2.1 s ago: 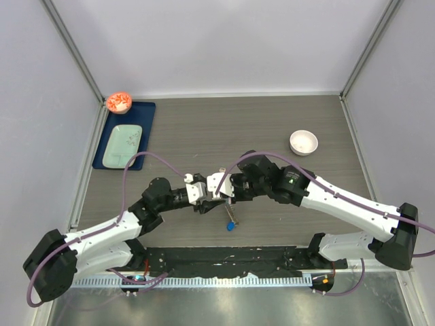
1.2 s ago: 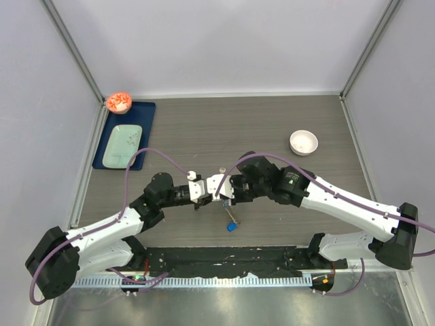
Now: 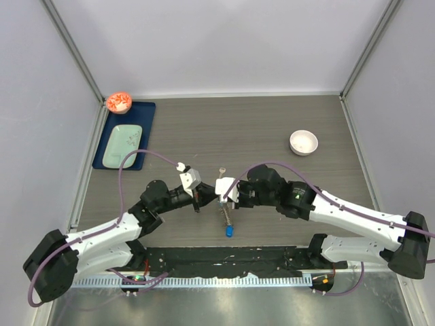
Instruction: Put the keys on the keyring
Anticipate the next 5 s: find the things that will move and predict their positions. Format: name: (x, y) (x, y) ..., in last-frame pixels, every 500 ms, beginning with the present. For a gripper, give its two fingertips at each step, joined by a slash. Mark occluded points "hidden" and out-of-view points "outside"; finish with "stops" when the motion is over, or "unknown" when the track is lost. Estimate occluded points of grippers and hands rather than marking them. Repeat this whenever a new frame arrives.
key with blue tag: (229, 230) (223, 226) (217, 221) (210, 216) (211, 216) (218, 222) (224, 223) (223, 222) (222, 222) (223, 225) (221, 229)
robot's left gripper: (222, 190)/(222, 190) (220, 186)/(220, 186) (209, 178)/(213, 184) (213, 176)/(219, 187) (223, 187)/(226, 199) (226, 199)/(228, 210) (221, 192)/(226, 205) (220, 189)/(225, 203) (222, 191)/(227, 204) (215, 188)/(220, 202) (215, 189)/(219, 198)
robot's right gripper: (228, 195)/(228, 195) (224, 191)/(224, 191) (228, 187)/(228, 187) (229, 188)/(229, 188) (230, 187)/(230, 187) (229, 186)/(229, 186) (228, 186)/(228, 185) (228, 186)/(228, 186) (226, 185)/(226, 185) (226, 189)/(226, 189) (223, 193)/(223, 193)

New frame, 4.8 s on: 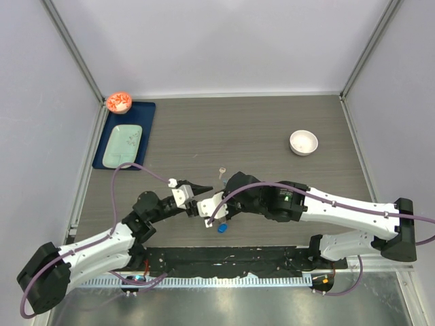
large keyring with blue handle: (221, 202) (220, 203) (220, 203) (220, 204) (220, 203) (219, 201) (223, 198) (236, 189) (247, 179) hidden (264, 172)
key with blue tag: (222, 228) (218, 231) (220, 231) (221, 231) (219, 228) (218, 225) (222, 223) (233, 210) (243, 183) (248, 148) (246, 160)
robot's left gripper: (213, 188)/(217, 198) (217, 190)/(220, 199) (219, 192)/(221, 198) (219, 192)/(221, 198) (220, 194)/(220, 194) (216, 190)/(216, 190) (215, 191)/(215, 191) (206, 178)/(211, 185) (189, 166)/(207, 181) (175, 168)/(197, 177) (172, 171)/(195, 178)
robot's right gripper: (224, 192)/(224, 192) (223, 194)/(223, 194) (223, 195)/(222, 195) (223, 195)/(222, 195) (223, 194)/(223, 194) (225, 192)/(225, 191) (221, 194)/(221, 194) (228, 190)/(228, 190) (259, 143)/(260, 143) (266, 163)/(267, 163) (258, 187)/(273, 184)

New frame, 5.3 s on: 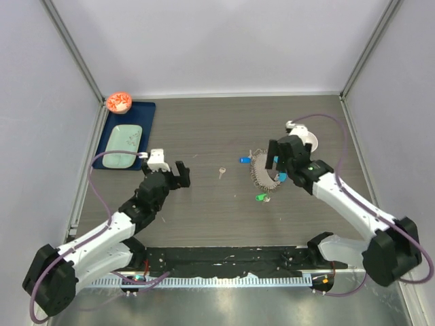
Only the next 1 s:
robot's left gripper: (165, 169)/(187, 168) (147, 165)/(167, 156) (129, 159)/(153, 153)
robot's right gripper: (271, 160)/(294, 163) (331, 148)/(358, 161) (337, 161)/(364, 173)

